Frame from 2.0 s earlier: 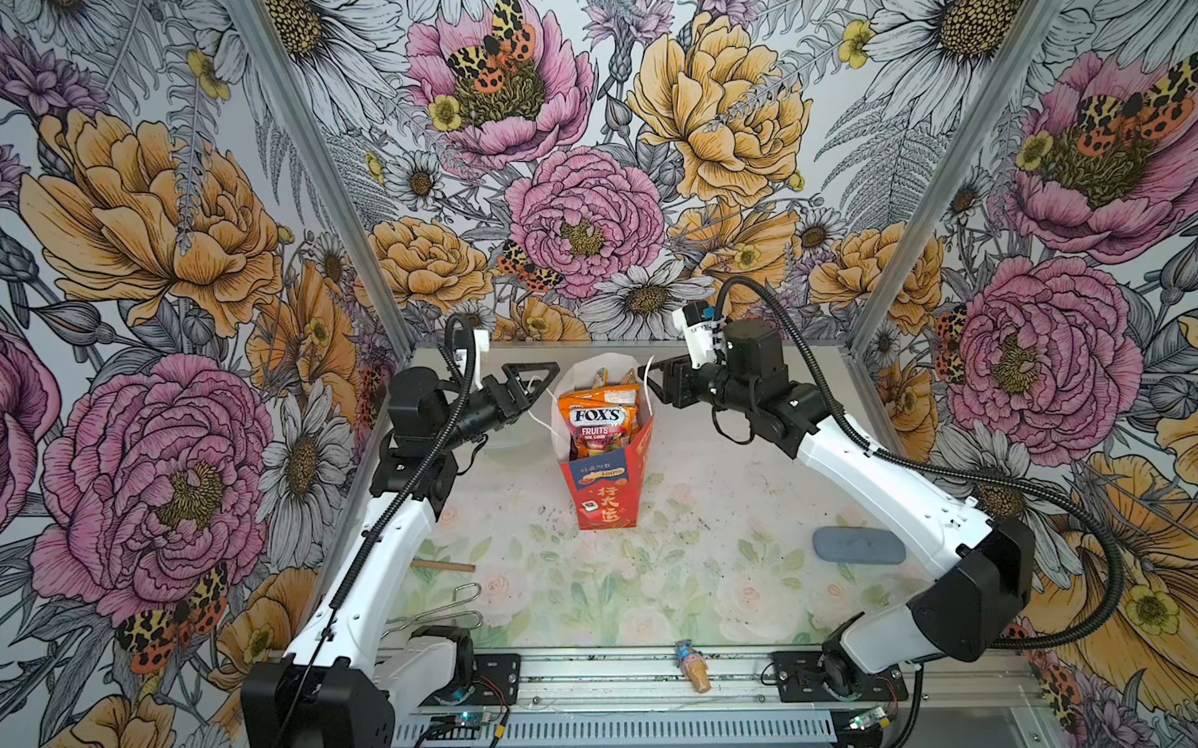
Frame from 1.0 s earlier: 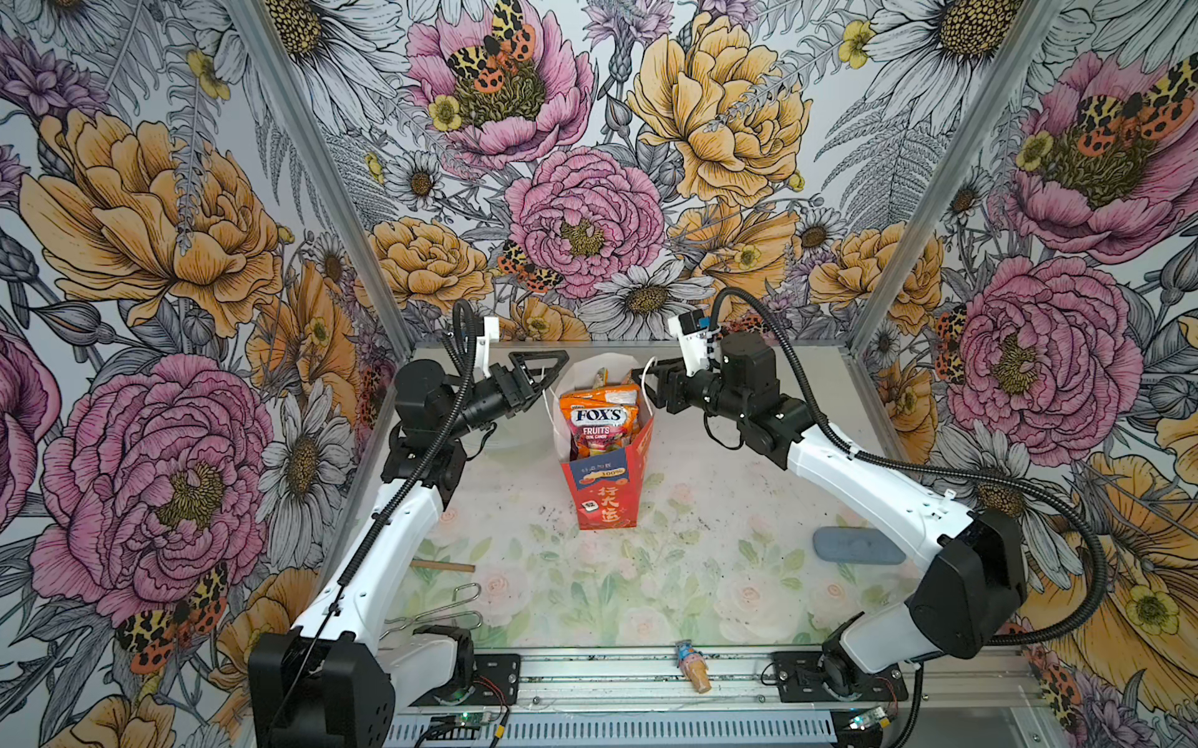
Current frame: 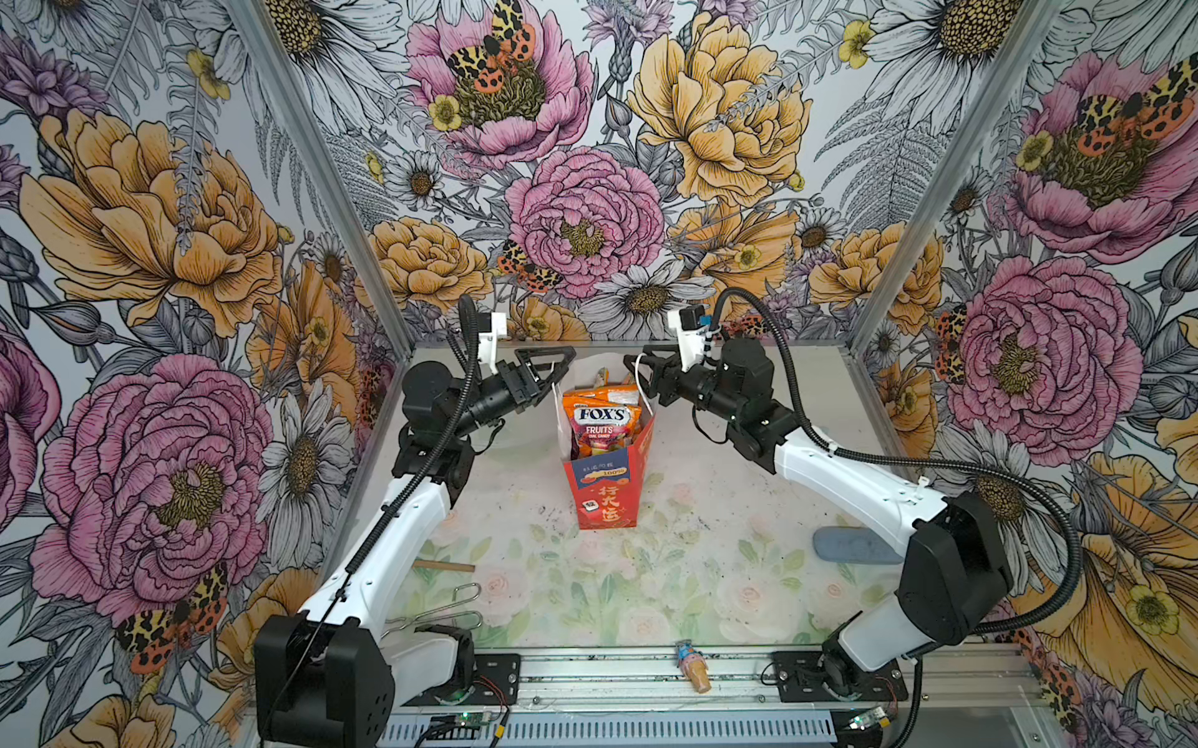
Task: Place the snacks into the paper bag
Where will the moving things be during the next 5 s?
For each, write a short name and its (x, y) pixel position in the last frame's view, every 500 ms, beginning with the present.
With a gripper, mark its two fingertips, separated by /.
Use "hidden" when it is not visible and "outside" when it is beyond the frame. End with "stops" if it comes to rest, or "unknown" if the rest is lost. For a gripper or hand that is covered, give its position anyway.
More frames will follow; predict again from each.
robot's left gripper: (568, 366)/(574, 352) (571, 366)/(577, 352) (574, 346)/(582, 330) (574, 381)/(586, 367) (571, 364)/(586, 351) (554, 386)/(575, 376) (475, 406)/(511, 395) (452, 431)/(496, 416) (436, 424)/(482, 410) (443, 436)/(493, 427) (444, 443)/(493, 436)
robot's right gripper: (625, 358)/(644, 349) (626, 354)/(644, 344) (624, 333)/(642, 320) (625, 356)/(643, 344) (625, 348)/(643, 336) (639, 352)/(658, 339) (732, 380)/(764, 364) (794, 408)/(831, 405) (795, 447)/(828, 449) (784, 442)/(815, 444) (783, 436)/(815, 438)

